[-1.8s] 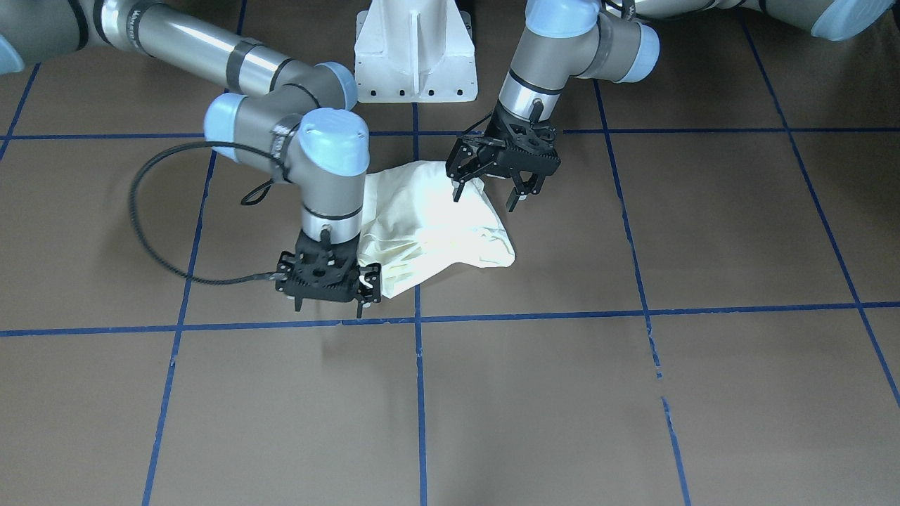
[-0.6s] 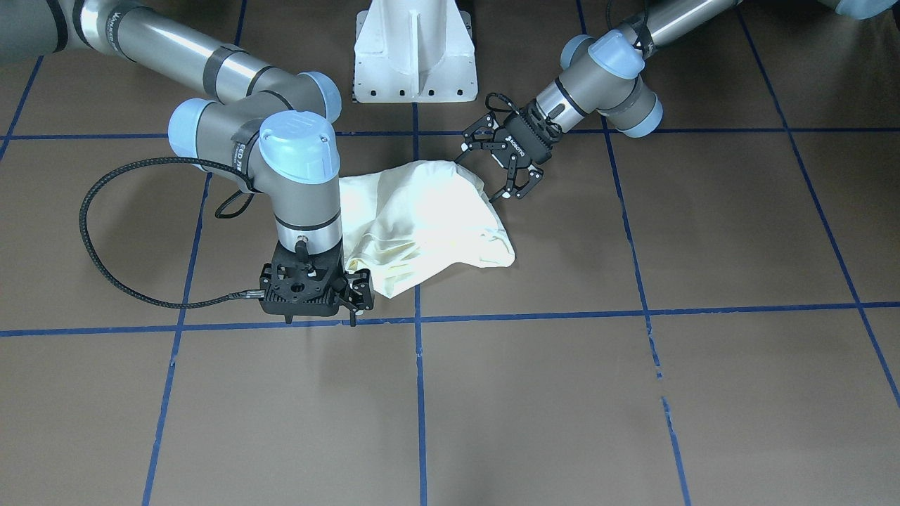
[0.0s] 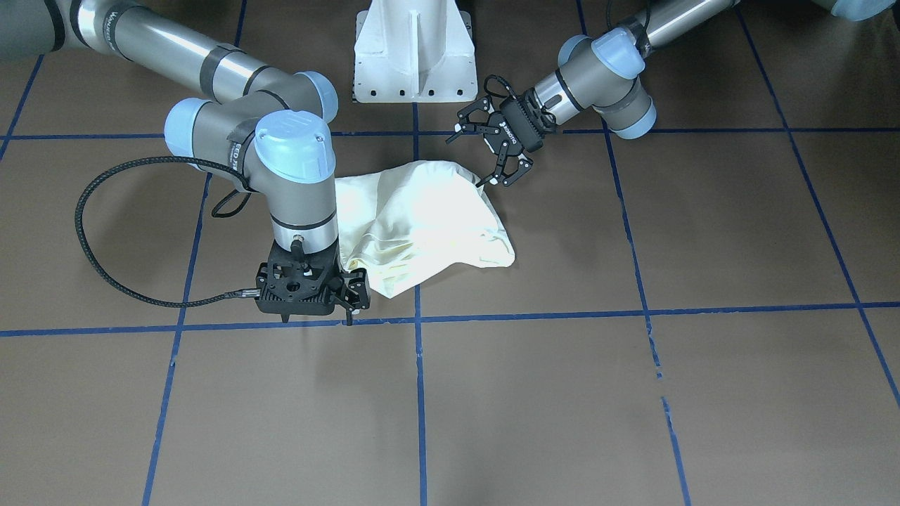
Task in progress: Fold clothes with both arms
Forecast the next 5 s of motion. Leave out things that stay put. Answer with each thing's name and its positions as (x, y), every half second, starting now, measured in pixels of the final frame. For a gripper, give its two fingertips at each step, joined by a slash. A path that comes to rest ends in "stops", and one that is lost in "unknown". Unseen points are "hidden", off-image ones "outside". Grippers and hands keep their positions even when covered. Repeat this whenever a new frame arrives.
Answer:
robot's left gripper: (474, 183)/(447, 143) (467, 185)/(439, 145) (470, 195)/(441, 156) (461, 186)/(433, 148) (461, 174)/(437, 134) (461, 158)/(444, 115) (464, 149)/(448, 107) (488, 140)/(469, 97) (463, 144)/(434, 108) (438, 174)/(407, 150) (440, 177)/(409, 157)
robot's right gripper: (348, 322)/(290, 319) (341, 318)/(283, 315) (341, 317)/(283, 315) (340, 317)/(282, 315) (339, 318)/(281, 315) (338, 319)/(280, 316) (338, 319)/(280, 317) (339, 319)/(281, 317) (331, 319)/(271, 321) (298, 321)/(238, 331) (292, 322)/(232, 332)

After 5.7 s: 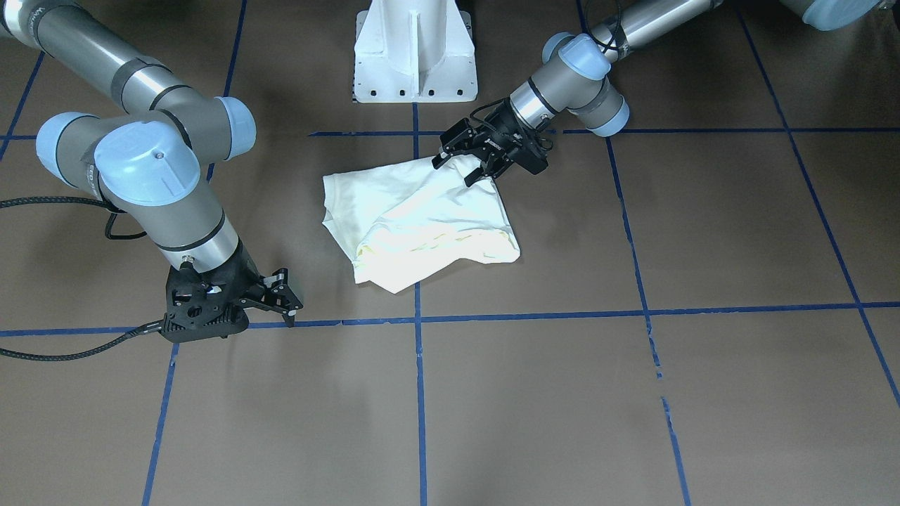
robot's left gripper: (463, 183)/(433, 166) (466, 186)/(435, 166) (477, 207)/(443, 187) (484, 225)/(450, 209) (500, 242)/(464, 227) (521, 262)/(484, 247) (573, 278)/(529, 263) (654, 251)/(595, 234) (887, 231)/(808, 208) outside outside
robot's right gripper: (290, 323)/(230, 333) (289, 324)/(229, 333) (288, 323)/(228, 332) (286, 322)/(225, 331) (285, 322)/(225, 331) (286, 321)/(226, 330) (261, 324)/(199, 333) (140, 336)/(66, 351) outside outside outside

